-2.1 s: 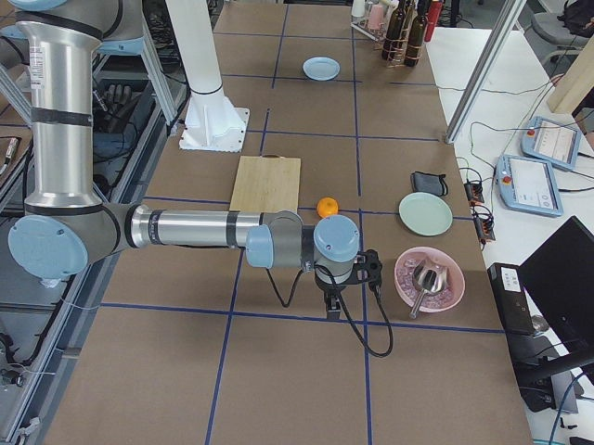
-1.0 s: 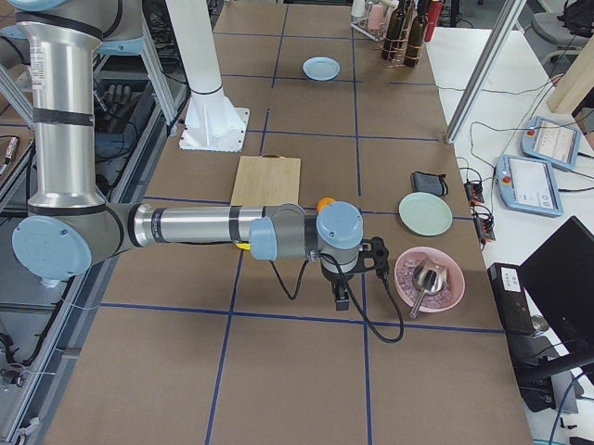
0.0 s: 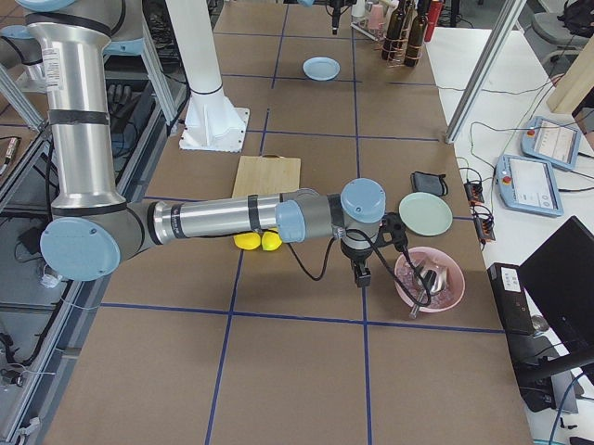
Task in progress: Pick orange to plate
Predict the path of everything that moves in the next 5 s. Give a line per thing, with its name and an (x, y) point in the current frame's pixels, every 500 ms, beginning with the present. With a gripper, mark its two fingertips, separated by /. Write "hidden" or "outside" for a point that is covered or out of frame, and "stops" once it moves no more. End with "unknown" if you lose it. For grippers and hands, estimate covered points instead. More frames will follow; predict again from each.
light blue plate: (321, 69) (321, 69) (321, 69) (321, 69) (322, 69) (322, 69) (321, 66) (328, 65) (344, 66) (351, 76) (340, 100)
robot's left gripper: (334, 30)/(332, 36) (327, 44)/(327, 51) (321, 55)/(323, 62) (320, 57)/(322, 63) (319, 59)/(321, 64) (319, 61)/(320, 63) (318, 59)/(318, 59) (325, 45)/(325, 45) (342, 47)/(343, 47) (342, 75)/(342, 75) (329, 98)/(329, 98)
robot's right gripper: (350, 250)/(359, 281) (352, 248)/(359, 279) (352, 247)/(359, 278) (352, 247)/(359, 278) (352, 247)/(359, 278) (352, 247)/(359, 278) (352, 245)/(359, 276) (353, 243)/(360, 274) (355, 225)/(360, 255) (354, 192)/(355, 219) (351, 178)/(350, 203)

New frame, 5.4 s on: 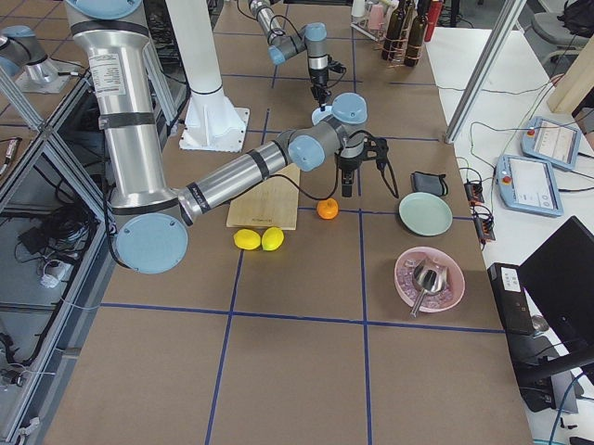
orange fruit: (327, 209) (327, 209) (327, 209) (327, 209) (327, 209) (327, 209) (327, 206) (330, 198) (332, 190) (334, 173) (337, 141)
light blue plate: (332, 118) (328, 125) (326, 129) stops
robot's left gripper: (322, 111)/(322, 111) (316, 118)/(316, 118) (316, 110)/(321, 114) (326, 92)/(334, 97) (332, 82)/(340, 86) (335, 78)/(344, 83) (336, 77)/(345, 81) (335, 76)/(344, 80) (338, 72)/(347, 76) (344, 57)/(349, 63) (346, 39)/(346, 48)
robot's right gripper: (349, 172)/(347, 196) (343, 171)/(342, 194) (336, 178)/(336, 199) (337, 184)/(338, 204) (335, 190)/(336, 209) (332, 194)/(333, 213) (328, 196)/(329, 215) (327, 200)/(328, 216) (330, 192)/(331, 206) (336, 158)/(338, 172) (336, 132)/(338, 145)

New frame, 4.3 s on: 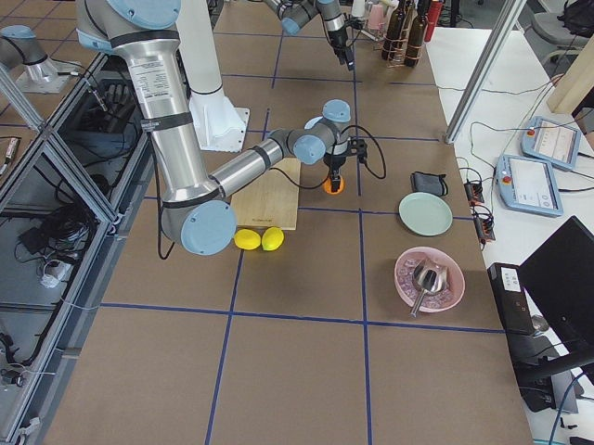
orange fruit: (333, 184) (336, 153) (336, 136) (334, 133) (331, 131) stops
robot's left gripper: (342, 64)/(350, 69) (346, 45)/(348, 53) (345, 30)/(342, 39) (347, 16)/(343, 27) (346, 11)/(342, 22) (344, 3)/(340, 14) outside/(333, 5) outside/(328, 1) outside stops
robot's right gripper: (333, 173)/(335, 187) (335, 139)/(337, 153) (337, 123)/(339, 135) (331, 122)/(333, 133) (328, 122)/(330, 134) (330, 112)/(332, 127) (339, 105)/(341, 122) (352, 121)/(357, 141) (364, 163)/(372, 186) (368, 225)/(380, 252) (355, 282)/(365, 315)

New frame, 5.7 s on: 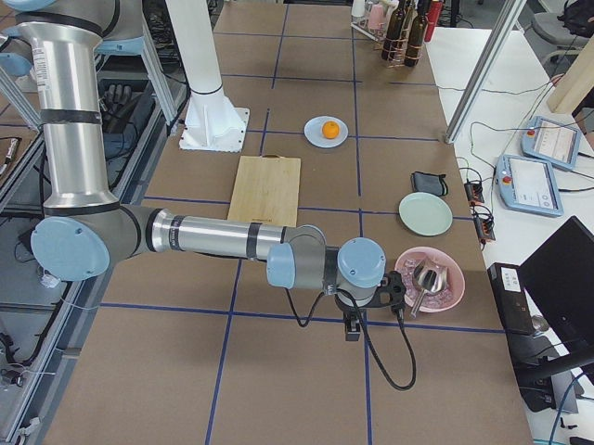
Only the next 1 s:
robot's right gripper: (348, 295)/(350, 330) (337, 303)/(339, 339) (337, 296)/(339, 331)

